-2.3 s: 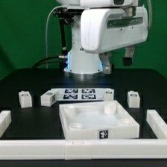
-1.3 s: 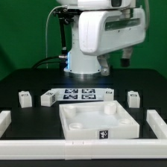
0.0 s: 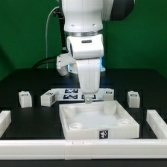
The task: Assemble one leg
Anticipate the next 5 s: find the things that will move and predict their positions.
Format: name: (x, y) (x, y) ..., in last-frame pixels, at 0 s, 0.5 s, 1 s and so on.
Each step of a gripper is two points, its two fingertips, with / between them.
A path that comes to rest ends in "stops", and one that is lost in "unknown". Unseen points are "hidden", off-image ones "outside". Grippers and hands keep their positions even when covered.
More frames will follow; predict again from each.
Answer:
white square tabletop: (97, 121) (97, 121) (97, 121) (97, 121) (97, 120) (96, 121) (102, 122) (112, 124) (120, 126) stops
gripper: (88, 101)/(86, 90) (87, 102)/(84, 91) (89, 111)/(84, 99) (85, 114)/(81, 101) (83, 108)/(83, 107) (83, 108)/(83, 107) (89, 110)/(89, 108) (106, 112)/(105, 110) (110, 114)/(109, 112) (110, 119)/(108, 107) (110, 120)/(108, 107)

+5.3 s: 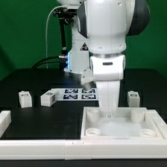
gripper: (110, 116)/(109, 103) (107, 100)/(108, 89) (102, 100)/(113, 90) (95, 96)/(118, 92) (111, 92)/(134, 91) (119, 91)/(142, 90) (118, 91)/(140, 90) (124, 92)/(146, 91) (125, 95)/(147, 94) (124, 97)/(146, 96) (125, 98)/(145, 97)

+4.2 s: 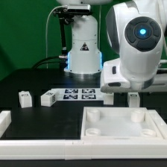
white table leg with tags: (134, 99) (134, 99) (134, 99) (135, 98) (135, 92) (134, 87) (134, 86) (136, 85) (139, 83) (140, 81) (144, 86)
gripper: (125, 95)/(147, 95) (124, 98)/(146, 97) (128, 98)/(142, 97) (130, 98)/(140, 97) (130, 85)/(140, 84) (131, 87)/(142, 86) (128, 84)/(139, 83) (131, 83)/(142, 81) (133, 79)/(145, 78) (133, 78)/(145, 76) (141, 86)/(154, 84)

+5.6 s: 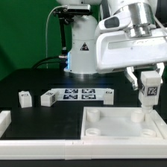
white table leg with tags: (150, 91) (150, 101) (151, 110) (149, 115) (148, 116) stops
gripper: (142, 88)/(155, 86) (145, 101)/(158, 99) (141, 107)/(155, 105) (141, 112)/(154, 110) (139, 114)/(153, 112) (131, 116)/(160, 111) (131, 113)/(161, 109) (134, 107)/(164, 101) (133, 107)/(163, 99) (134, 109)/(165, 101) (140, 108)/(158, 103)

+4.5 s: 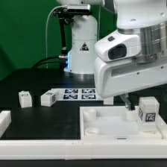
white square tabletop: (117, 125) (119, 125) (120, 125) (121, 124) stops
white table leg with tags: (148, 116) (149, 116) (149, 116) (151, 115) (154, 114) (154, 114) (154, 114) (154, 114) (153, 114) (152, 115) (152, 116)
gripper: (134, 109)/(165, 101) (140, 108)/(158, 103) (142, 107)/(157, 104) (146, 104)/(161, 106) (157, 102)/outside (143, 104)/outside (146, 109)/outside (148, 110)/outside (153, 109)/(166, 105) (149, 107)/(165, 105) (145, 108)/(160, 108)

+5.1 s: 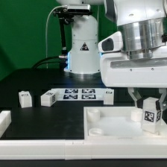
gripper: (144, 108)/(158, 109) (148, 107)/(160, 109) (139, 108)/outside (141, 111)/outside (141, 115)/outside (147, 114)/(160, 111) (144, 113)/(159, 112) (144, 112)/(155, 114) (144, 111)/(161, 115) (139, 113)/outside (141, 115)/outside

